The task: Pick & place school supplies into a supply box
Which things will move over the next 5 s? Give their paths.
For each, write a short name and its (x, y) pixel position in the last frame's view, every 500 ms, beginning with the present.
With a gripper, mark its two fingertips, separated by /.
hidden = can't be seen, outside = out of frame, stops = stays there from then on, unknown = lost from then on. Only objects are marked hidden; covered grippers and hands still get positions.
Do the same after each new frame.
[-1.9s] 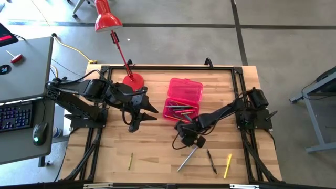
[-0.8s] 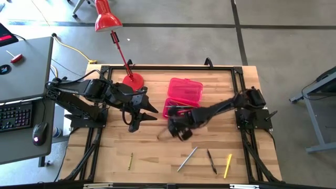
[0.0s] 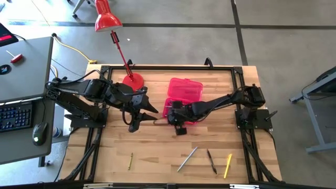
silver pen: (187, 159) (187, 159) (187, 159) (187, 159) (187, 159) (186, 157) (185, 139) (179, 118) (179, 115) stops
robot's left gripper: (158, 112)/(157, 119) (158, 112)/(157, 119) (158, 112)/(157, 119) (158, 111)/(158, 118) (159, 111)/(158, 118) (159, 111)/(158, 118) (159, 110)/(158, 117) (159, 110)/(158, 117) (154, 119)/(153, 126) (133, 138)/(135, 144) (135, 157)/(137, 161)
robot's right gripper: (172, 122)/(172, 119) (185, 156)/(183, 153) (185, 166)/(183, 163) (190, 160)/(187, 158) (191, 158)/(189, 155) (191, 154)/(191, 154) (180, 145)/(180, 145) (180, 116)/(180, 116) (187, 115)/(187, 114) (182, 115)/(183, 113) (179, 121)/(180, 118)

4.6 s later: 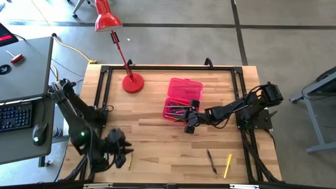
yellow-green crayon: (130, 161) (130, 161) (130, 161) (130, 161) (130, 161) (137, 153) (147, 139) (158, 126) hidden hidden hidden
robot's left gripper: (132, 144)/(134, 150) (134, 156)/(136, 161) (131, 160)/(133, 164) (127, 158)/(131, 161) (129, 155)/(134, 157) (134, 147)/(135, 148) (144, 134)/(146, 135) (160, 121)/(161, 121) (177, 100)/(178, 101) (181, 106)/(181, 107) (181, 104)/(183, 107)
robot's right gripper: (182, 116)/(182, 114) (179, 121)/(180, 118) (176, 125)/(177, 122) (175, 128)/(175, 125) (175, 127)/(175, 125) (175, 127)/(175, 124) (175, 127)/(175, 125) (175, 128)/(176, 125) (185, 145)/(185, 142) (191, 156)/(190, 153) (191, 160)/(191, 156)

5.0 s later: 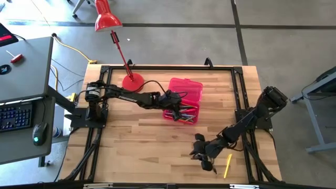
robot's right gripper: (191, 160)/(191, 156) (209, 166)/(210, 164) (207, 163)/(207, 160) (213, 154)/(214, 153) (212, 154)/(212, 154) (209, 153)/(209, 153) (208, 150)/(208, 150) (210, 152)/(212, 151) (211, 157)/(213, 155) (210, 157)/(212, 155) (208, 155)/(210, 153)

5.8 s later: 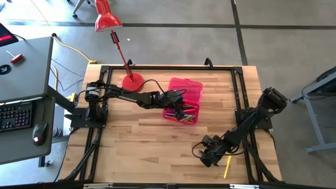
black pen: (211, 155) hidden hidden hidden (176, 110) stops
robot's left gripper: (185, 103)/(187, 108) (170, 91)/(173, 96) (167, 89)/(170, 94) (166, 90)/(169, 95) stops
robot's right gripper: (202, 152)/(202, 151) (191, 135)/(191, 135) (185, 106)/(185, 106) (181, 111)/(181, 111) (198, 152)/(198, 152) (217, 166)/(217, 166) (226, 170)/(226, 170) (229, 175)/(229, 175) (221, 169)/(221, 169) (221, 173)/(221, 173) (230, 179)/(226, 175)

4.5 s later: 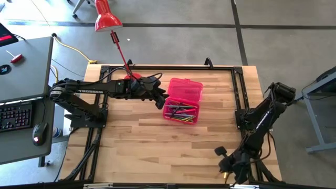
yellow pen: (228, 166) (228, 166) (228, 166) (227, 165) (225, 166) (203, 153) hidden (183, 113) stops
robot's left gripper: (165, 91)/(169, 95) (165, 91)/(169, 95) (165, 91)/(169, 95) (165, 91)/(169, 95) (165, 91)/(169, 95) (165, 91)/(169, 95) (166, 90)/(169, 95) (166, 90)/(170, 94) (166, 91)/(169, 96) (155, 85)/(158, 90) (154, 98)/(156, 101)
robot's right gripper: (221, 173)/(221, 173) (230, 179)/(226, 175) (231, 174)/(228, 172) (228, 169)/(225, 167) (223, 169)/(221, 168) (201, 161)/(201, 161) (178, 115)/(178, 115) (176, 110)/(177, 108) (175, 103)/(176, 100) (188, 83)/(190, 81) (196, 77)/(196, 77)

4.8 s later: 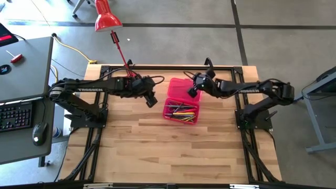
pink plastic supply box: (183, 101) (183, 101) (183, 101) (184, 101) (184, 100) (177, 104) (168, 109) (162, 112) stops
silver pen: (180, 115) (180, 115) (180, 115) (181, 115) (181, 115) (173, 119) (163, 124) (157, 127) stops
yellow-green crayon: (187, 118) (187, 118) (187, 118) (188, 118) (188, 118) (180, 122) (170, 127) (164, 130) stops
black pen: (176, 110) (176, 110) (177, 110) (177, 110) (177, 110) (170, 113) (162, 118) (156, 121) stops
yellow pen: (184, 113) (184, 113) (184, 113) (186, 113) (186, 113) (178, 117) (168, 122) (162, 125) stops
pale crayon: (190, 119) (190, 119) (190, 119) (191, 119) (191, 118) (183, 123) (172, 128) (165, 132) stops
robot's left gripper: (151, 87)/(155, 93) (158, 109)/(158, 110) (164, 117)/(164, 118) (165, 115)/(165, 115) (165, 115)/(165, 115) (165, 113)/(165, 113) (163, 114)/(163, 114) (153, 112)/(153, 112) (138, 122)/(139, 123) (140, 129)/(141, 130) (141, 126)/(141, 126)
robot's right gripper: (193, 79)/(193, 79) (199, 77)/(199, 77) (204, 79)/(204, 79) (201, 84)/(201, 84) (200, 80)/(200, 80) (196, 87)/(196, 87) (193, 87)/(193, 87) (195, 94)/(195, 94) (191, 95)/(191, 95) (187, 94)/(187, 94) (180, 94)/(180, 94)

